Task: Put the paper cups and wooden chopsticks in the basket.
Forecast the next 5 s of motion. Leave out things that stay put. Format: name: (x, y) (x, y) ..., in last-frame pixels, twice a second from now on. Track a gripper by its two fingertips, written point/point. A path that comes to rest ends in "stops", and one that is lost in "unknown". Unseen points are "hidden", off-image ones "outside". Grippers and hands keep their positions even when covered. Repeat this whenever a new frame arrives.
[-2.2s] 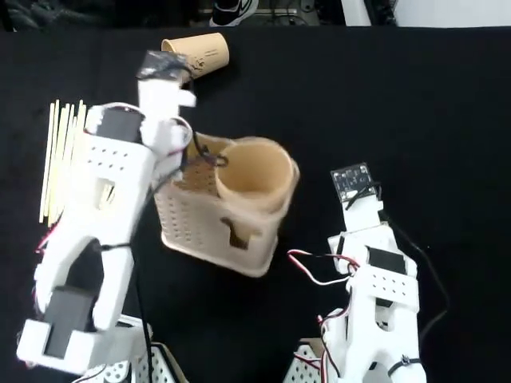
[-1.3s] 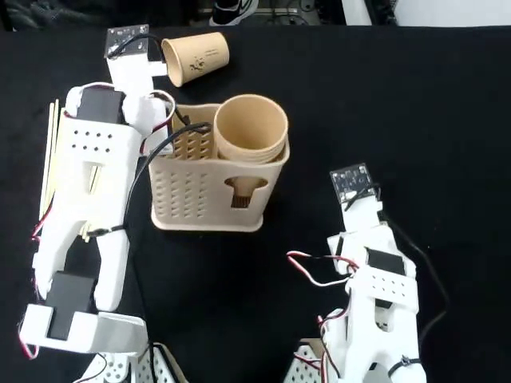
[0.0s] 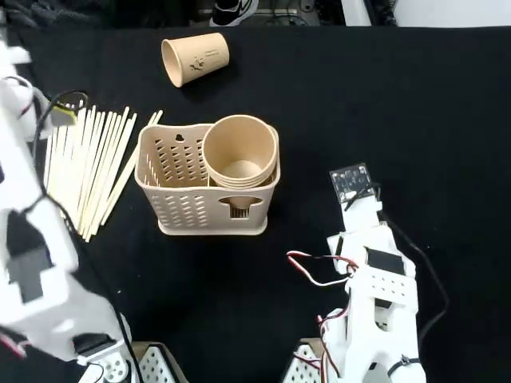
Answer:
wooden chopstick: (81, 168) (80, 164) (78, 159) (70, 137) (74, 109) (81, 80) (102, 48) (137, 52) (149, 74) (149, 89) (153, 134)
wooden chopstick: (86, 170) (85, 168) (81, 161) (73, 139) (77, 110) (85, 81) (105, 49) (140, 53) (151, 76) (155, 95) (181, 140)
wooden chopstick: (92, 172) (90, 170) (83, 161) (75, 139) (82, 124) (92, 112) (164, 126) (145, 138) (149, 136) stops
wooden chopstick: (75, 164) (75, 164) (75, 161) (66, 147) (61, 151) (57, 160) (70, 182) (64, 184) stops
wooden chopstick: (69, 164) (69, 164) (70, 161) (61, 148) (55, 152) (50, 161) (44, 185) (36, 191) stops
wooden chopstick: (96, 173) (93, 171) (85, 162) (77, 142) (85, 135) (97, 132) (134, 128) (139, 137) stops
wooden chopstick: (101, 176) (97, 174) (88, 164) (79, 146) (107, 168) (145, 201) (155, 209) stops
wooden chopstick: (89, 172) (88, 170) (82, 161) (73, 146) (88, 162) (110, 188) (145, 191) stops
left gripper: (32, 128)/(76, 114) (55, 154)/(99, 145) (78, 155)/(92, 152) (73, 133)/(83, 131) (71, 89)/(81, 86) (70, 41)/(81, 37) (85, 14)/(96, 10) (126, 18)/(137, 14) (141, 50)/(153, 48) (139, 75)/(157, 74) (128, 103)/(166, 101)

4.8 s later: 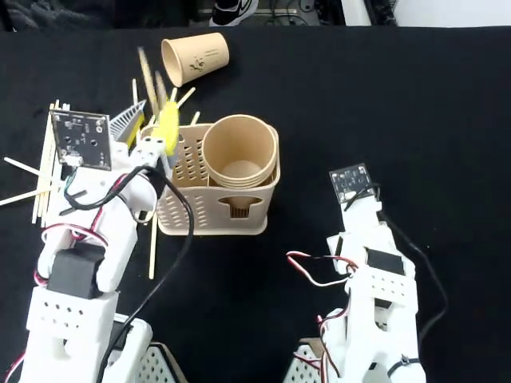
wooden chopstick: (157, 116) (150, 152) (154, 151) (155, 151) (157, 151) (158, 152) (157, 151) (151, 156) (153, 184) (162, 190) (162, 190)
wooden chopstick: (168, 128) (196, 153) (203, 153) stops
wooden chopstick: (152, 134) (152, 134) (152, 134) (152, 134) (144, 135) (129, 138) (117, 135) (109, 130) (81, 140) (46, 132) (92, 137)
wooden chopstick: (36, 191) (36, 191) (36, 191) (36, 191) (34, 192) (30, 193) (27, 194) stops
wooden chopstick: (139, 137) (139, 137) (139, 137) (137, 137) (130, 137) (119, 137) (106, 136) (95, 136) stops
wooden chopstick: (145, 191) (145, 191) (145, 191) (145, 191) (135, 193) (124, 196) stops
left gripper: (146, 101)/(172, 101) (100, 107)/(150, 102) (64, 120)/(116, 114) (86, 139)/(131, 135) (108, 149)/(135, 147) (115, 147)/(126, 145) (106, 139)/(115, 138) (97, 134)/(105, 132) (77, 124)/(86, 122) (19, 118)/(33, 109) (82, 129)/(94, 122)

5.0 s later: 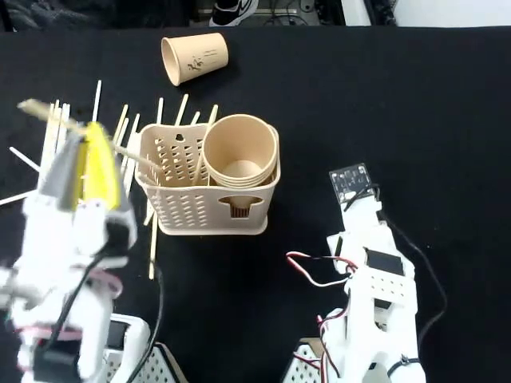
wooden chopstick: (92, 137) (152, 149) (194, 153) (201, 153) stops
wooden chopstick: (61, 185) (61, 185) (61, 185) (61, 185) (60, 185) (60, 185) (61, 184) (63, 182) (65, 180) (69, 179) (74, 183)
wooden chopstick: (26, 195) (26, 195) (26, 195) (26, 195) (27, 199) (32, 200) (37, 189) (41, 177) (46, 169) stops
left gripper: (82, 129)/(94, 122) (104, 121)/(138, 116) (22, 155)/(34, 138) (0, 189)/(12, 168) (1, 202)/(19, 187) (5, 196)/(18, 186) (8, 185)/(24, 174) (12, 173)/(30, 161) (21, 165)/(40, 153) (31, 162)/(46, 154) (25, 159)/(37, 153)

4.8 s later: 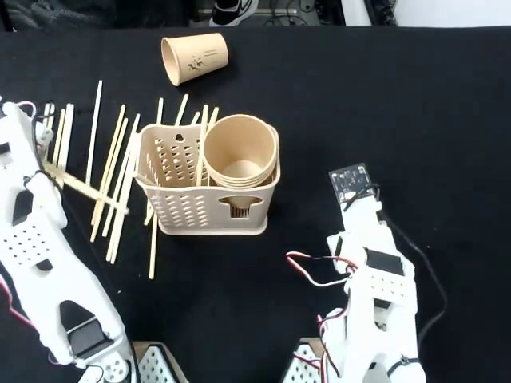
wooden chopstick: (73, 180) (76, 186) (76, 184) (74, 176) (72, 167) (70, 158) (86, 94) (137, 128) (167, 162) (192, 190) (192, 190)
wooden chopstick: (48, 166) (43, 173) (28, 180) (22, 186) (17, 193) (11, 199) stops
left gripper: (30, 161)/(40, 156) (18, 156)/(34, 147) (40, 160)/(51, 156) (39, 143)/(49, 140) (38, 127)/(47, 123) (37, 110)/(46, 107) (41, 53)/(54, 48) (110, 87)/(128, 84) (49, 140)/(61, 128) (0, 184)/(10, 165) (0, 197)/(20, 175)

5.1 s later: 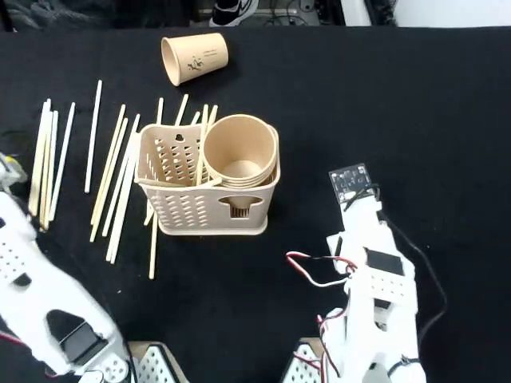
wooden chopstick: (11, 199) (6, 199) hidden (35, 162) (67, 126) (104, 102) (153, 130) (162, 180) (165, 191) stops
wooden chopstick: (108, 164) (108, 164) (108, 164) (108, 164) (108, 164) (108, 164) (108, 164) (108, 164) (108, 164) (108, 164) (96, 161)
wooden chopstick: (109, 180) (109, 180) (109, 180) (109, 180) (109, 180) (109, 180) (109, 180) (109, 180) (109, 180) (109, 180) (99, 174)
wooden chopstick: (93, 136) (93, 136) (93, 136) (93, 136) (93, 136) (93, 136) (93, 136) (93, 136) (93, 136) (93, 136) (96, 126)
left gripper: (0, 199)/(22, 177) (0, 188)/(0, 182) outside (15, 135)/(25, 131) (51, 110)/(63, 106) (92, 94)/(105, 91) (127, 115)/(146, 111) (62, 143)/(111, 129) (37, 161)/(85, 144) (65, 165)/(109, 156) (85, 160)/(105, 156)

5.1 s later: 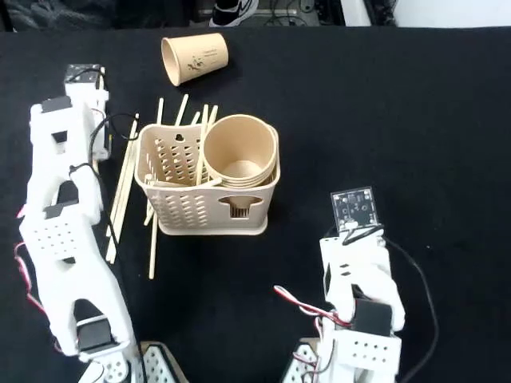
wooden chopstick: (165, 191) (165, 191) (165, 191) (165, 191) (165, 191) (167, 191) (173, 191) (182, 191) (190, 189) (193, 187) (194, 186)
wooden chopstick: (93, 160) (79, 145) (53, 119) (59, 96) (127, 106) (166, 177) (178, 191) (185, 191) (191, 190) (194, 188) (195, 188)
wooden chopstick: (96, 172) (80, 153) (46, 124) (116, 264) (173, 306) (182, 310) (182, 310) (182, 310) (176, 311) (165, 315) (158, 318)
wooden chopstick: (155, 210) (155, 210) (155, 210) (155, 210) (155, 210) (155, 210) (155, 210) (155, 210) (150, 211) (139, 214) (133, 215)
left gripper: (89, 158)/(101, 156) (78, 145)/(87, 143) (53, 126)/(64, 122) (53, 97)/(68, 91) (125, 111)/(138, 109) (104, 145)/(147, 144) (75, 198)/(126, 194) (106, 235)/(151, 235) (129, 246)/(161, 249) (132, 251)/(151, 253) (134, 254)/(145, 255)

